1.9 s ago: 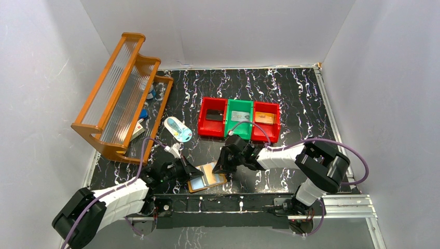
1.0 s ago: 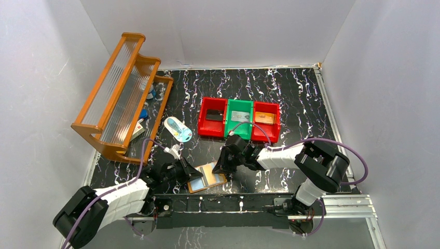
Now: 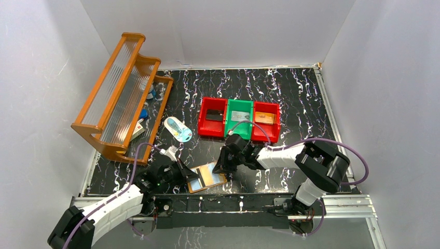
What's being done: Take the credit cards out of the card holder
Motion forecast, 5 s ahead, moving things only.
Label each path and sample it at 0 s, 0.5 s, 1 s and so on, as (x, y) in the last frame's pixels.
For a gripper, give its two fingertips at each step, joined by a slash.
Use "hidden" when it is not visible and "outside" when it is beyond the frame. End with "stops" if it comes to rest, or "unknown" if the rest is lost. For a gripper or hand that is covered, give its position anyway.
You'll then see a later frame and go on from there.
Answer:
gold card with black stripe: (205, 176) (204, 176) (204, 176) (203, 173) (200, 168) (198, 163) (207, 161) (211, 162) (213, 163) (215, 160) (219, 155)
robot's left gripper: (198, 176)/(199, 176) (198, 176)/(199, 175) (200, 176)/(202, 175) (201, 176)/(201, 175) (193, 168)/(193, 168) (195, 162)/(196, 162) (207, 160)/(208, 160) (209, 163)/(210, 163) (211, 163)/(211, 163) (203, 163)/(211, 164) (184, 154)/(200, 155)
robot's right gripper: (214, 171)/(215, 171) (209, 170)/(213, 171) (207, 173)/(210, 173) (207, 173)/(210, 173) (210, 168)/(217, 168) (217, 155)/(226, 155) (211, 160)/(216, 159) (215, 163)/(216, 163) (215, 163)/(215, 163) (219, 161)/(219, 161) (231, 149)/(231, 149)

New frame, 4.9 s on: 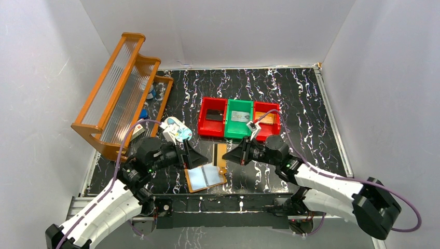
gold card with black stripe: (219, 155) hidden hidden hidden hidden hidden (265, 118) stops
robot's left gripper: (196, 157)/(208, 159) (177, 152)/(195, 153) (173, 150)/(192, 152) (172, 150)/(192, 152) (172, 150)/(192, 152) (172, 150)/(192, 152) (174, 151)/(193, 153) (176, 152)/(195, 154) (179, 161)/(199, 160) (182, 171)/(197, 167) (185, 173)/(197, 170)
robot's right gripper: (223, 155)/(223, 155) (241, 140)/(241, 140) (264, 119)/(264, 119) (268, 112)/(268, 112) (267, 113)/(267, 113) (265, 114)/(265, 114) (264, 117)/(266, 112) (251, 108)/(259, 102) (220, 157)/(229, 158) (208, 168)/(216, 168) (210, 169)/(218, 169)

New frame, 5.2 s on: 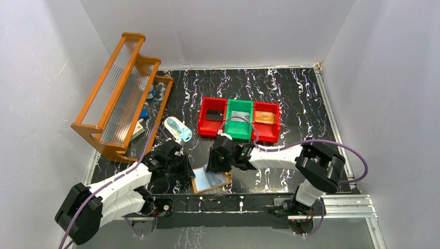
robot's right gripper: (206, 171)/(213, 171) (197, 174)/(203, 174) (196, 175)/(204, 175) (210, 170)/(221, 170) (209, 172)/(220, 172) (204, 173)/(215, 173) (212, 171)/(223, 171) (214, 174)/(226, 174) (212, 175)/(222, 174) (202, 177)/(212, 176) (193, 180)/(203, 179)

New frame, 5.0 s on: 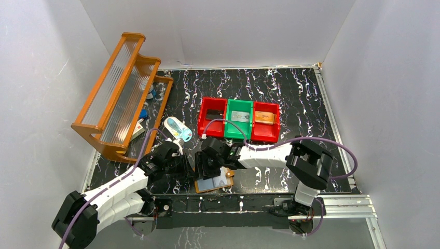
robot's left gripper: (194, 175)/(196, 174) (190, 175)/(195, 174) (193, 166)/(201, 164) (196, 174)/(203, 173) (194, 177)/(201, 175) (195, 177)/(200, 176) (195, 177)/(200, 176) (195, 177)/(200, 175) (194, 177)/(200, 176) (193, 177)/(199, 176) (191, 175)/(198, 174)
robot's right gripper: (194, 179)/(203, 178) (196, 175)/(205, 174) (212, 174)/(222, 174) (213, 174)/(224, 173) (214, 174)/(226, 174) (214, 175)/(223, 174) (207, 174)/(215, 173) (209, 176)/(222, 174) (213, 175)/(221, 173) (212, 175)/(224, 172) (212, 176)/(226, 172)

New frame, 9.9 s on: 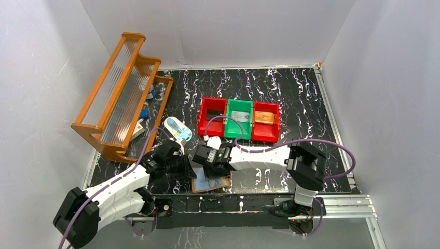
silver card with black stripe: hidden (203, 179) (204, 179) (204, 180) (205, 179) (206, 179) (207, 178) (208, 178) stops
robot's left gripper: (195, 176)/(196, 176) (195, 176)/(196, 176) (185, 174)/(194, 171) (189, 170)/(197, 167) (197, 174)/(202, 173) (197, 177)/(200, 176) (197, 177)/(200, 176) (195, 177)/(198, 176) (196, 170)/(204, 168) (201, 176)/(205, 175) (203, 176)/(205, 176)
robot's right gripper: (210, 177)/(221, 175) (198, 178)/(208, 176) (200, 178)/(209, 177) (204, 173)/(212, 174) (204, 177)/(211, 178) (206, 178)/(211, 179) (211, 178)/(211, 178) (212, 175)/(212, 175) (216, 174)/(216, 174) (214, 175)/(215, 175) (211, 174)/(213, 175)

